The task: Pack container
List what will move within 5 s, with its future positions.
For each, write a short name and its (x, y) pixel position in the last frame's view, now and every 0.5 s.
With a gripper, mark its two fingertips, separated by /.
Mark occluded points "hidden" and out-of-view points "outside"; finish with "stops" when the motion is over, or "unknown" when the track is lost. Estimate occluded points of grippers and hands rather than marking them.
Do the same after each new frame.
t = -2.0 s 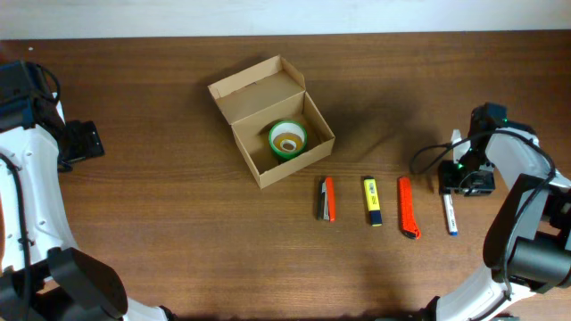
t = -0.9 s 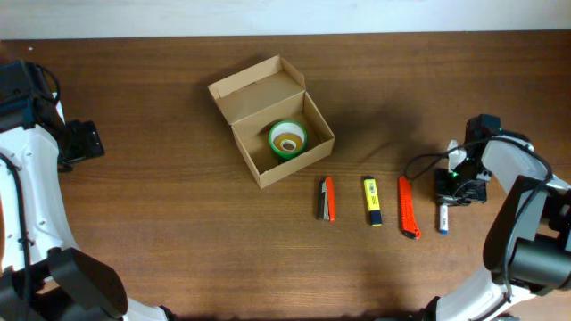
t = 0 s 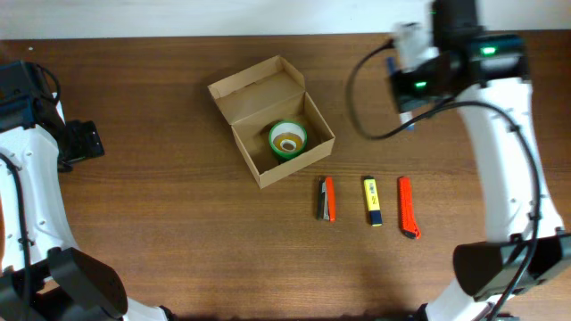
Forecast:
white marker with blue cap: (401, 94) (320, 125) hidden hidden (292, 136) (292, 148) hidden hidden hidden hidden hidden
robot's right gripper: (388, 93)/(388, 93) (315, 124)/(315, 123) (299, 124)/(299, 123) (294, 122)/(294, 121) (289, 132)/(289, 132) (288, 148)/(288, 148) (291, 158)/(291, 146) (277, 141)/(286, 121) (358, 71)/(385, 58) (426, 163)/(455, 164) (403, 204)/(429, 208)

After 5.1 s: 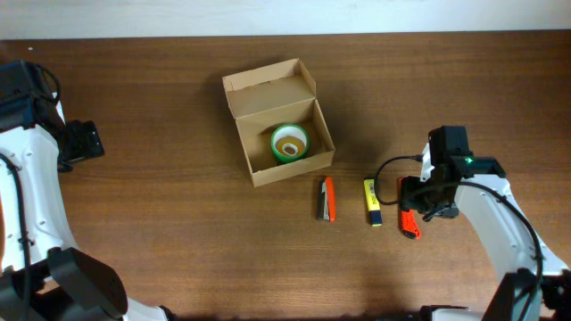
orange utility knife: (408, 208) (408, 208) (408, 208) (407, 208) (405, 206) (405, 197) (389, 160) (368, 114) (322, 127) (286, 153) (285, 158)
robot's right gripper: (402, 203)/(428, 207) (398, 207)/(421, 209) (400, 210)/(422, 210) (394, 207)/(416, 206) (400, 205)/(406, 205) (401, 203)/(406, 203) (414, 125)/(419, 124) (376, 93)/(380, 89) (298, 140)/(298, 136) (287, 146)/(287, 143) (284, 152)/(284, 148)

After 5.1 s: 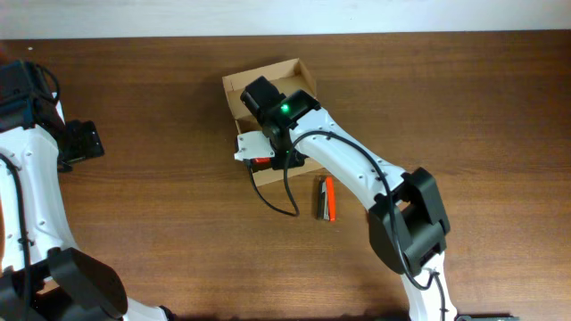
orange utility knife: (285, 160) (282, 162) (283, 158) (284, 154) (284, 149) stops
yellow highlighter with dark cap: hidden hidden hidden hidden (372, 201) (372, 201) (372, 201) (372, 201) (372, 201) (371, 201) (379, 188)
robot's right gripper: (283, 156)/(282, 152) (283, 168)/(281, 155) (279, 146)/(285, 123) (284, 130)/(302, 100) (381, 76)/(409, 71) (375, 186)/(401, 189) (364, 201)/(396, 205) (360, 203)/(387, 203) (361, 207)/(388, 205) (361, 205)/(380, 203) (370, 203)/(372, 203)

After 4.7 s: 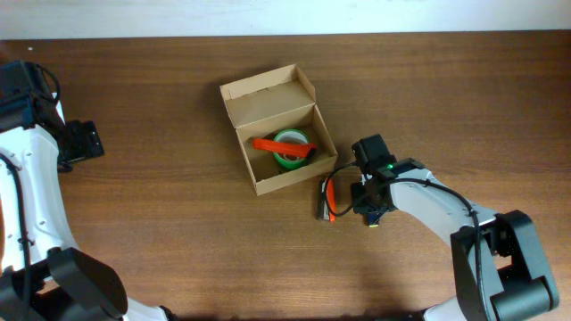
yellow highlighter with dark cap: (370, 202) (385, 178) (396, 140) hidden hidden hidden (289, 155) (285, 166) (282, 173) stops
robot's right gripper: (365, 204)/(375, 203) (377, 197)/(379, 197) (395, 141)/(397, 140) (362, 92)/(365, 88) (293, 139)/(293, 135) (291, 139)/(291, 136) (288, 156)/(287, 152) (288, 162)/(287, 154) (283, 157)/(287, 118) (323, 89)/(346, 75) (384, 126)/(393, 126)

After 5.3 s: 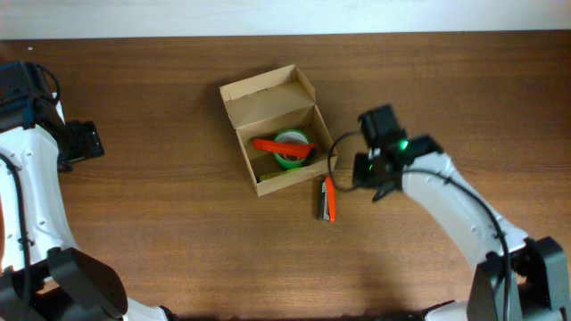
robot's right gripper: (362, 180)/(373, 182) (328, 204)/(339, 205) (325, 206)/(341, 208) (322, 204)/(342, 207) (315, 205)/(335, 206) (318, 210)/(338, 209) (331, 206)/(352, 205) (332, 205)/(353, 201) (328, 200)/(351, 195) (323, 200)/(346, 196) (322, 205)/(345, 201)

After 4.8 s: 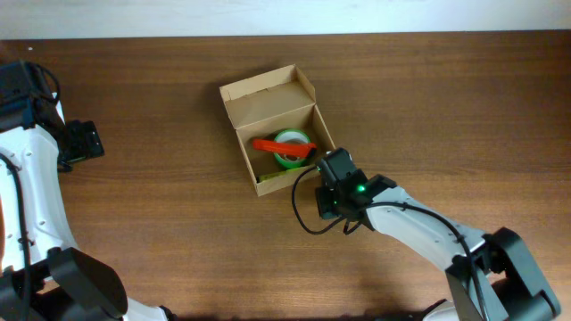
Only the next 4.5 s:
orange and black stapler: hidden hidden hidden hidden (368, 111) (347, 116) (319, 123) (310, 138) (304, 147) (302, 148)
robot's right gripper: (323, 202)/(346, 198) (326, 212)/(342, 209) (333, 212)/(337, 211) (342, 198)/(347, 198) (371, 145)/(375, 144) (348, 123)/(352, 121) (324, 135)/(327, 133) (321, 146)/(323, 143) (309, 147)/(310, 143) (306, 150)/(306, 146)

